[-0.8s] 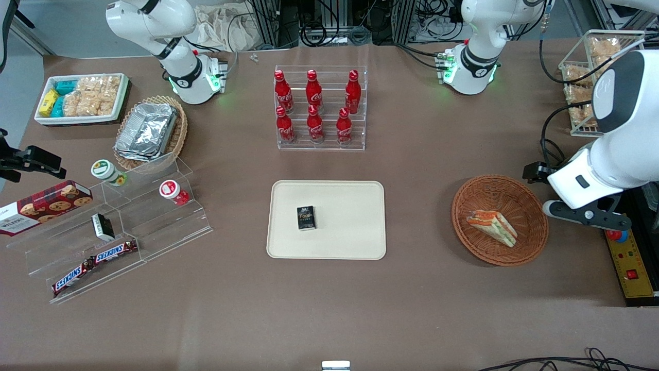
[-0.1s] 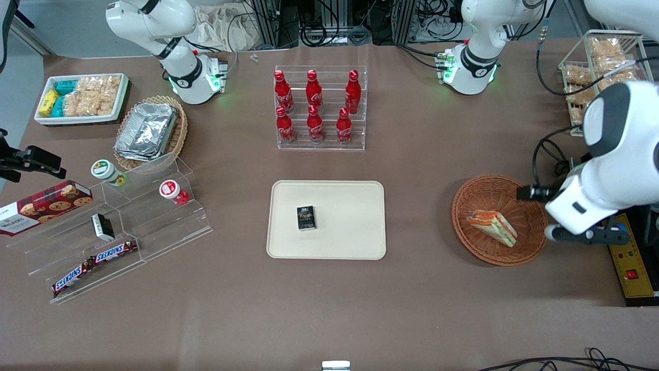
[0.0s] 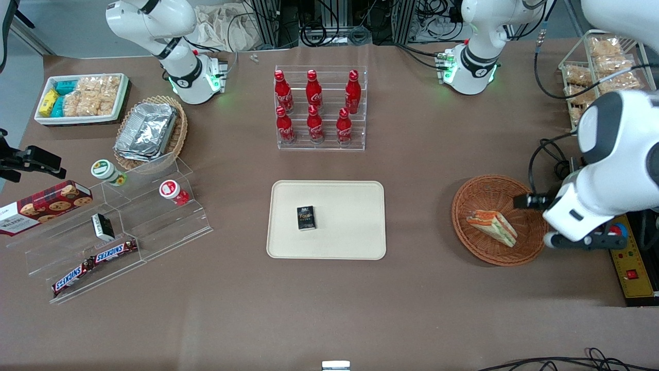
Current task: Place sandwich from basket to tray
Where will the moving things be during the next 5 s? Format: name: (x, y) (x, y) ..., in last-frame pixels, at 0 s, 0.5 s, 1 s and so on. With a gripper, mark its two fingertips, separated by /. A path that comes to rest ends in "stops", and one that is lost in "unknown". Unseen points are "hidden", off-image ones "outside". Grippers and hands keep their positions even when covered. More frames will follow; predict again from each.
triangular sandwich: (493, 227) (493, 227) (493, 227) (493, 225) (493, 225) (493, 226) (493, 226) (492, 226) (503, 218) (460, 209) hidden
gripper: (520, 210)/(560, 210) (504, 234)/(533, 217) (498, 251)/(507, 223) (502, 247)/(508, 219) (505, 245)/(511, 216) (507, 239)/(514, 210) (497, 238)/(504, 210) (493, 236)/(498, 218) (515, 223)/(517, 217) (456, 204)/(461, 198) (400, 207)/(406, 205)

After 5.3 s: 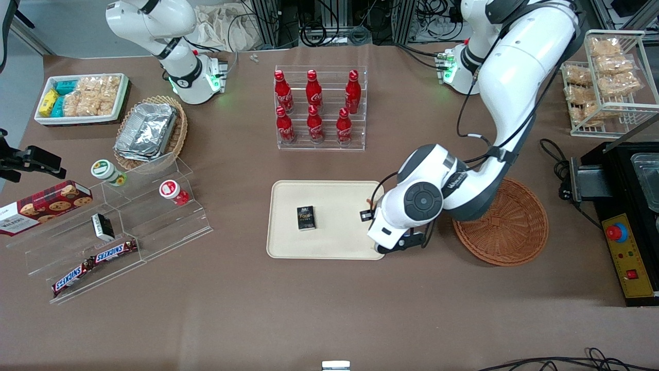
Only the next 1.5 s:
gripper: (375, 217)/(381, 215) (367, 223)/(372, 221) (361, 220)/(370, 218) (378, 225)/(406, 215)

